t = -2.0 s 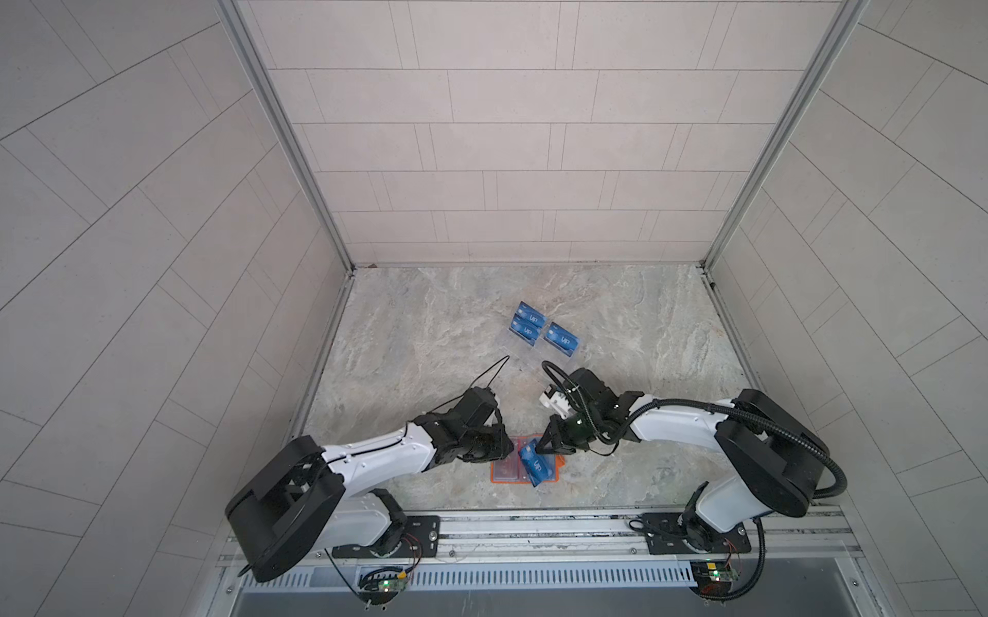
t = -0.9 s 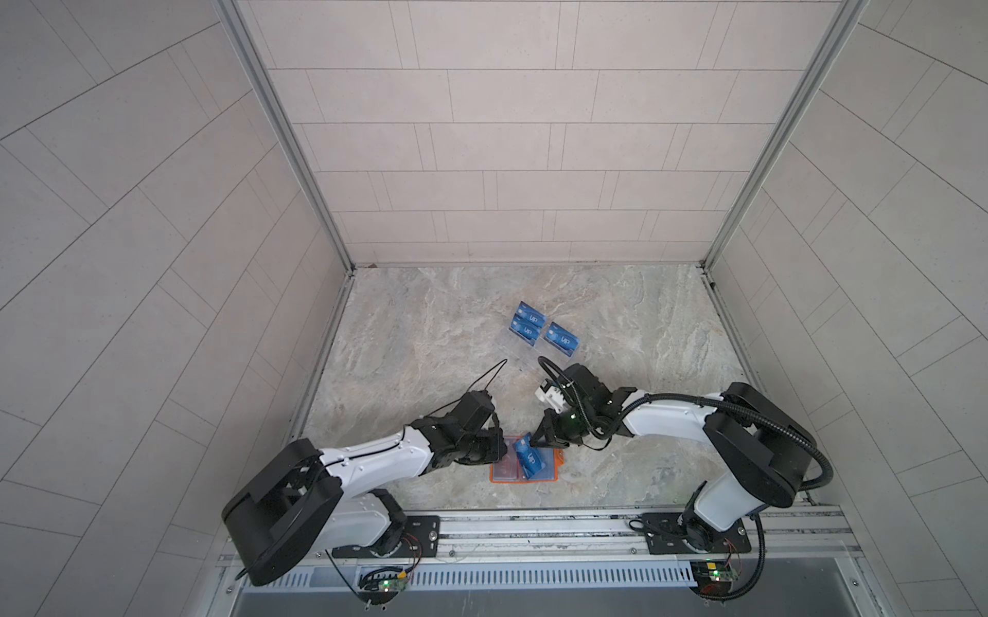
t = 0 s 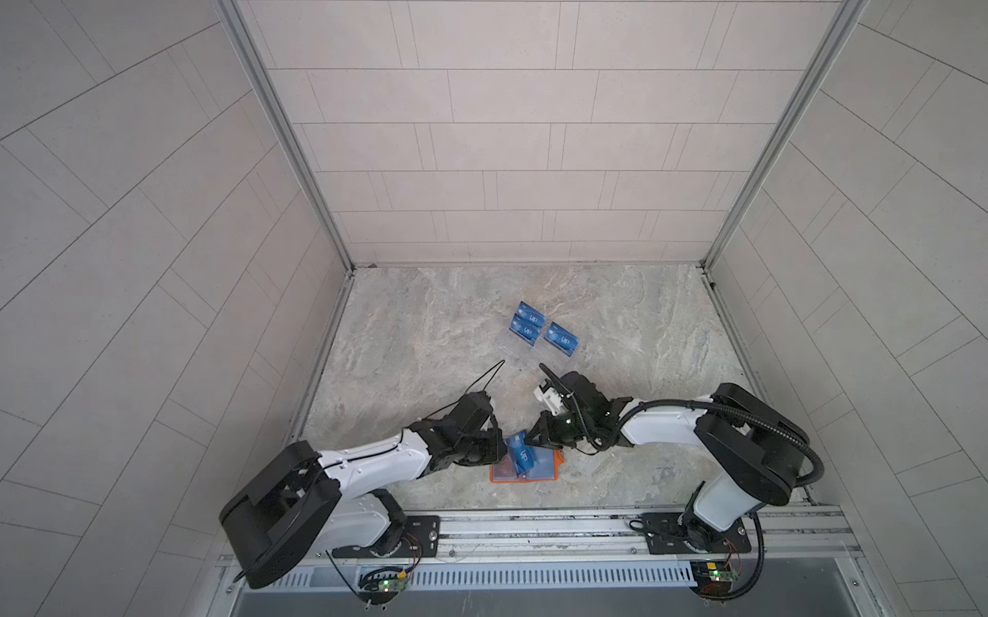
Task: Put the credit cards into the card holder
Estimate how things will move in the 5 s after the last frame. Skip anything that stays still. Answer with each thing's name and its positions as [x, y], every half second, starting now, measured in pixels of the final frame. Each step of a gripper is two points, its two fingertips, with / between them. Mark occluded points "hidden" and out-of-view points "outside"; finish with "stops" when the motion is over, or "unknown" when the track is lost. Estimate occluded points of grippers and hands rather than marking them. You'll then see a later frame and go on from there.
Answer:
left gripper: [505, 453]/[506, 446] [505, 455]/[506, 447] [500, 453]/[502, 446] [501, 453]/[503, 445] [504, 452]/[505, 445] [501, 453]/[502, 446] [508, 452]/[509, 445] [514, 451]/[516, 443] stops

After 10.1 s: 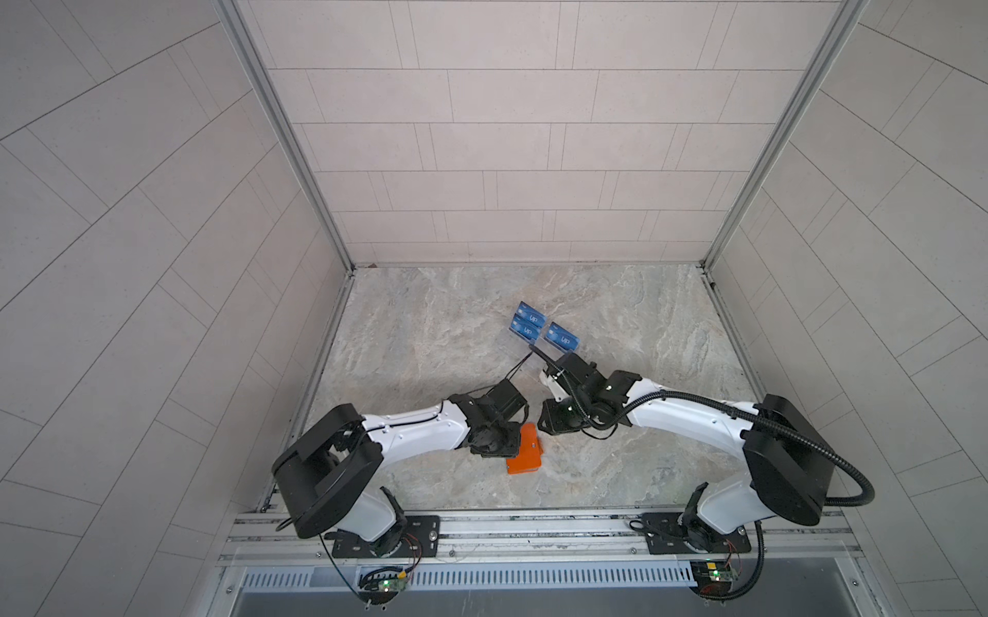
right gripper: [540, 430]/[537, 424] [541, 443]/[537, 436] stops

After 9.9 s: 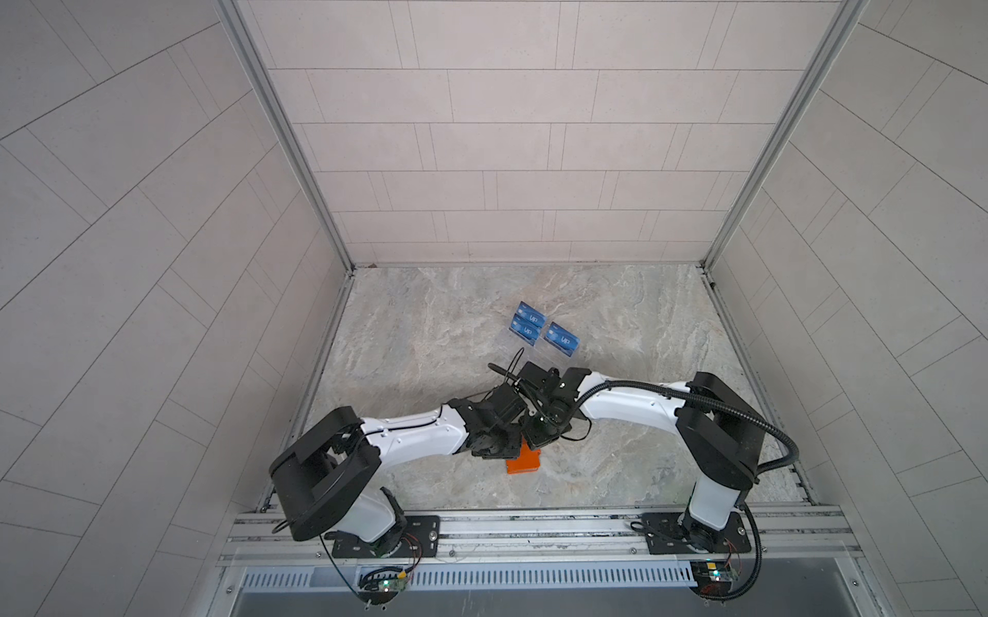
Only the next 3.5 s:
left gripper: [516, 458]/[520, 450] [514, 458]/[519, 450] [514, 458]/[519, 450] [513, 460]/[517, 452] [511, 458]/[516, 449] [504, 436]/[505, 413] [472, 388]/[458, 361] [440, 382]/[392, 379]
right gripper: [533, 449]/[528, 443] [531, 449]/[527, 443] [529, 450]/[525, 444] [528, 453]/[523, 447] [526, 455]/[522, 449] [532, 422]/[522, 409] [563, 371]/[563, 350] [621, 367]/[669, 364]

